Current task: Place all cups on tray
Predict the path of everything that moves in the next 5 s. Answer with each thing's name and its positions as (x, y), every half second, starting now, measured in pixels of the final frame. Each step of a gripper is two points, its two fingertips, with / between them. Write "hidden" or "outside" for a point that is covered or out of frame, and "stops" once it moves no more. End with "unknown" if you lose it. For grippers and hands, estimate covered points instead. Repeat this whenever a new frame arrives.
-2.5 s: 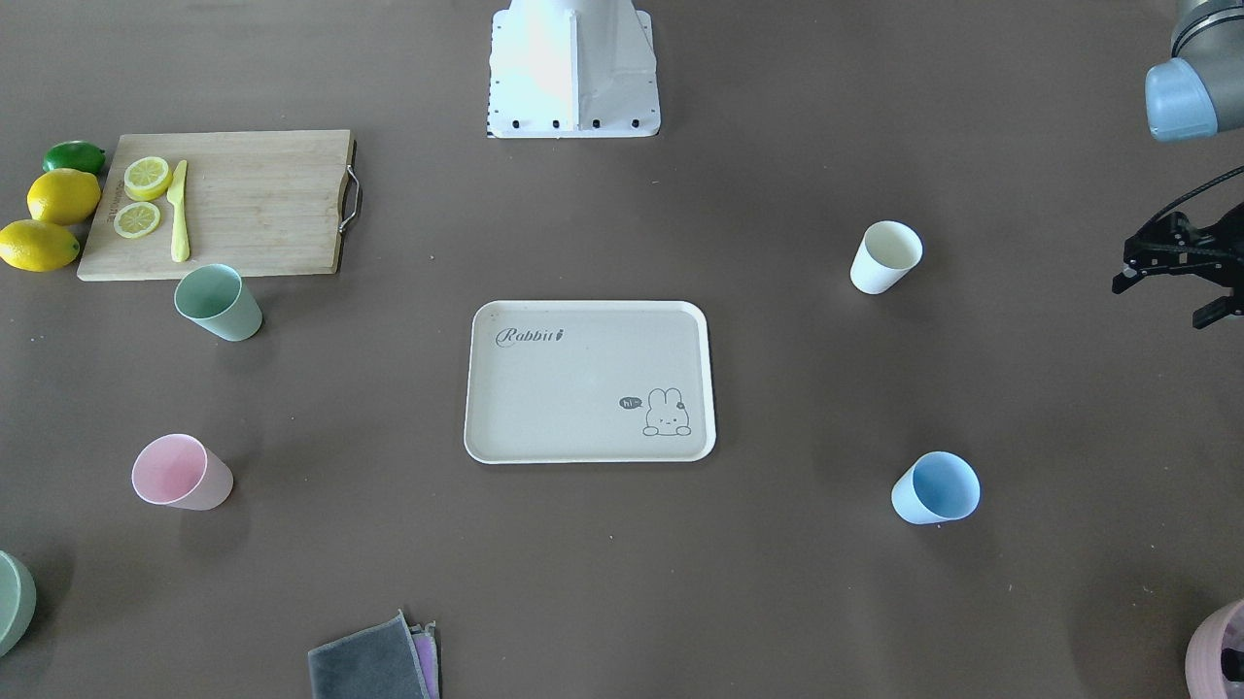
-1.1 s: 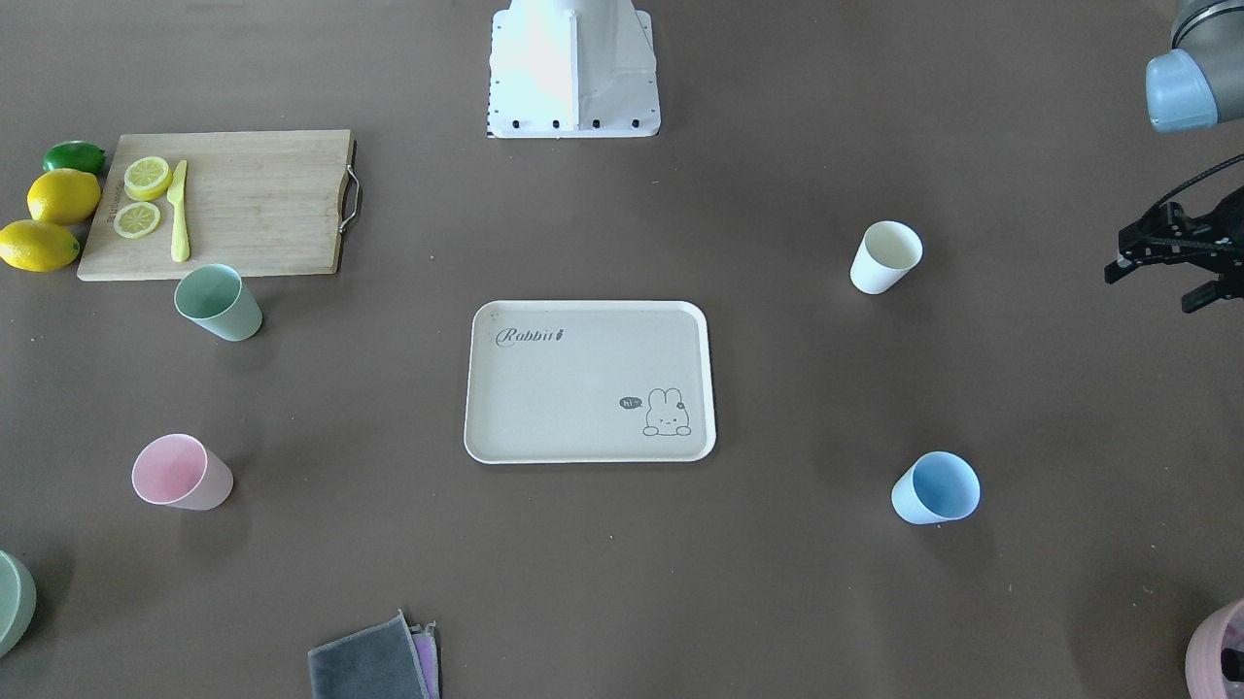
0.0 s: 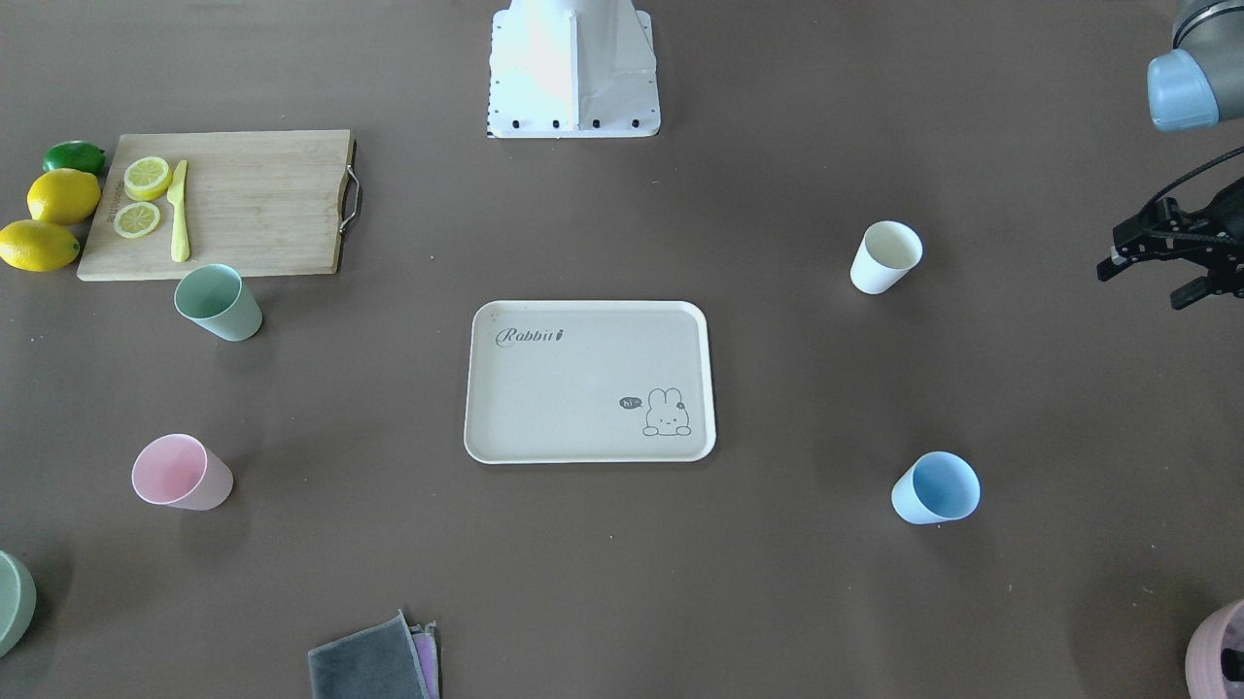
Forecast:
green cup: (218, 303) (218, 303) (218, 303) (218, 303) (221, 303) (230, 304) (240, 305) (274, 312) (367, 324) (454, 325) (492, 317)
cream cup: (886, 256) (886, 256) (886, 256) (886, 256) (886, 256) (886, 256) (886, 256) (886, 256) (886, 256) (878, 258) (814, 269)
robot's left gripper: (1170, 302)/(1102, 276) (1179, 304)/(1108, 278) (1182, 304)/(1109, 280) (1177, 304)/(1105, 283) (1175, 304)/(1104, 283) (1159, 306)/(1088, 287) (1056, 304)/(986, 295) (976, 279)/(910, 266) (947, 265)/(890, 250) (915, 263)/(887, 255) (842, 276)/(840, 276)
robot's right gripper: outside outside (20, 317)/outside (149, 304)/(77, 324) (188, 299)/(125, 317) (201, 298)/(152, 313) (205, 307)/(203, 308) (291, 327)/(289, 328) (381, 333)/(379, 333) (430, 330)/(428, 330) (467, 320)/(465, 320)

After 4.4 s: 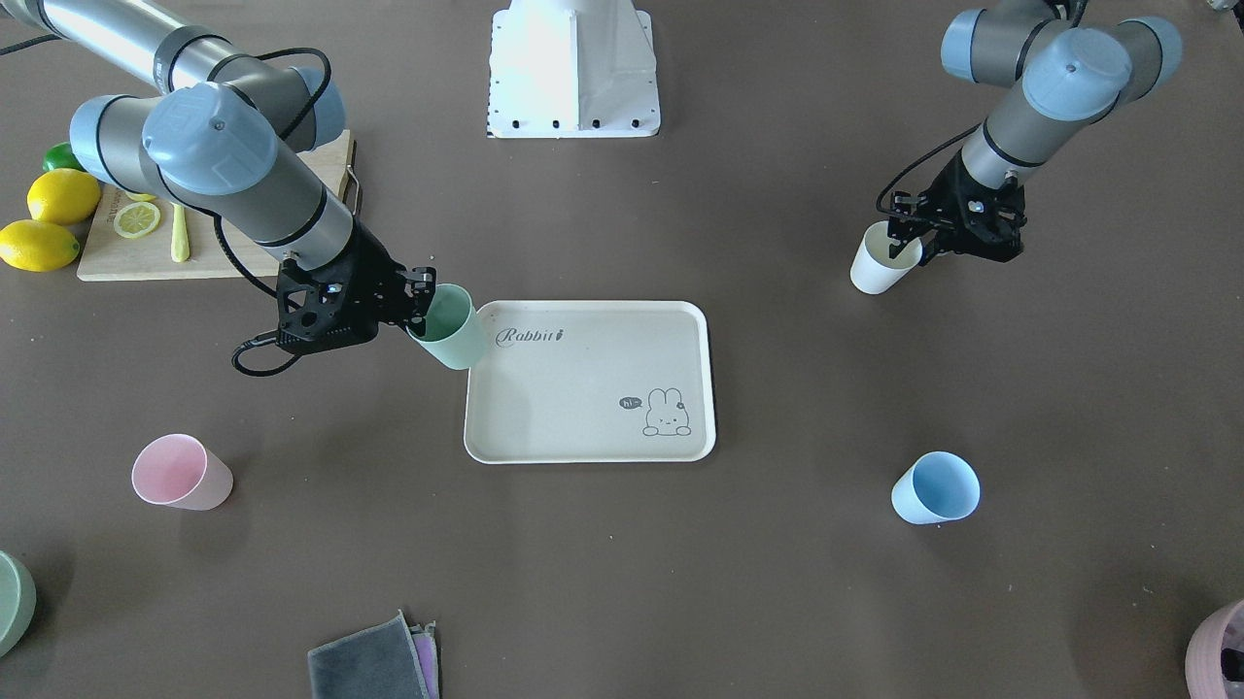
green cup: (449, 326) (488, 317) stops
cream cup: (886, 256) (823, 267) (762, 291) (718, 306) (679, 318) (651, 326) stops
pink cup: (181, 472) (181, 472) (181, 472) (181, 472) (181, 472) (181, 472) (181, 472) (181, 472) (218, 466) (311, 442) (433, 397)
robot's left gripper: (923, 262)/(887, 253) (853, 273)/(852, 272) (758, 307)/(756, 307) (689, 319)/(687, 318) (685, 333)/(670, 331) (786, 366)/(715, 355) (899, 399)/(823, 383) (1012, 415)/(932, 397) (1049, 446)/(969, 431) (1037, 477)/(966, 468) (1019, 492)/(963, 485)
robot's right gripper: (423, 331)/(421, 331) (465, 322)/(462, 322) (483, 314)/(457, 318) (437, 335)/(367, 346) (273, 377)/(199, 390) (163, 437)/(87, 442) (144, 466)/(72, 466) (176, 459)/(108, 459) (189, 458)/(171, 458) (297, 450)/(294, 450) (421, 398)/(419, 398)

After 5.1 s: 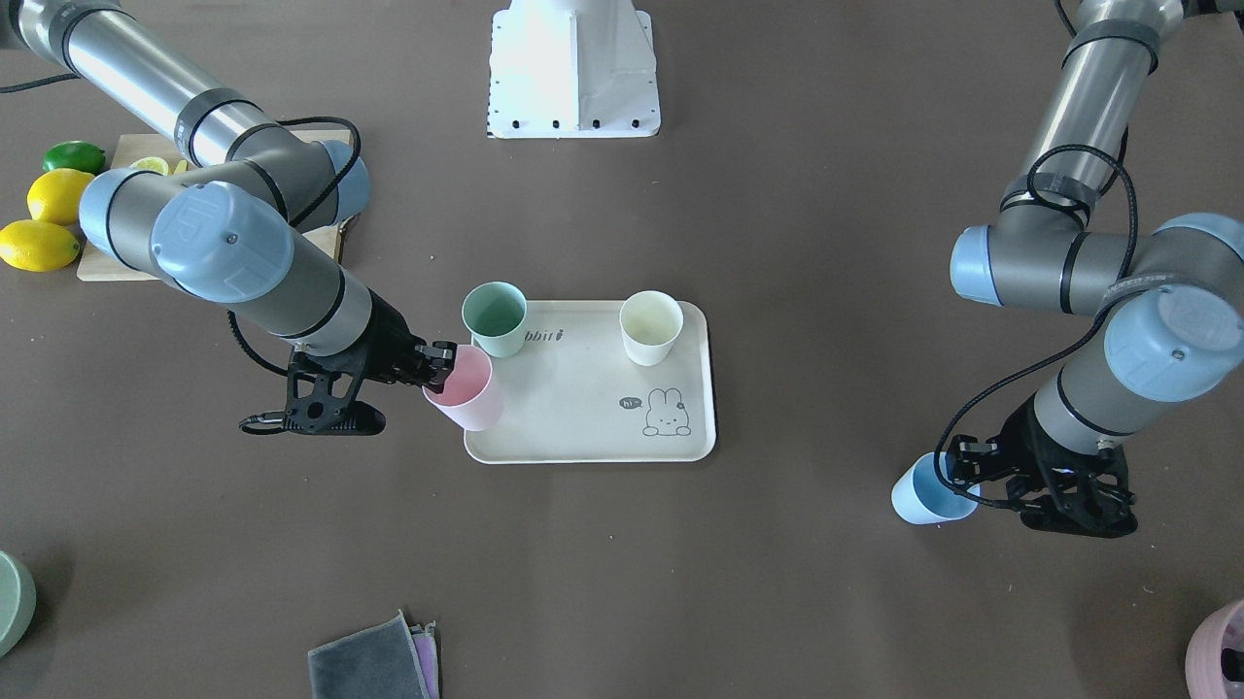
pink cup: (463, 386) (477, 390) (491, 394) stops
blue cup: (937, 487) (839, 460) (742, 433) (685, 415) (667, 406) (649, 398) stops
robot's left gripper: (1010, 492)/(956, 486) (940, 488)/(933, 487) (783, 454)/(781, 454) (690, 408)/(688, 408) (723, 409)/(679, 402) (899, 403)/(828, 388) (1097, 369)/(1024, 350) (1218, 325)/(1144, 307) (1231, 304)/(1157, 290) (1236, 302)/(1163, 289) outside/(1174, 292)
robot's right gripper: (440, 387)/(437, 387) (471, 374)/(468, 374) (485, 379)/(465, 380) (493, 386)/(421, 391) (443, 404)/(369, 409) (254, 427)/(178, 437) (67, 404)/outside outside outside outside outside

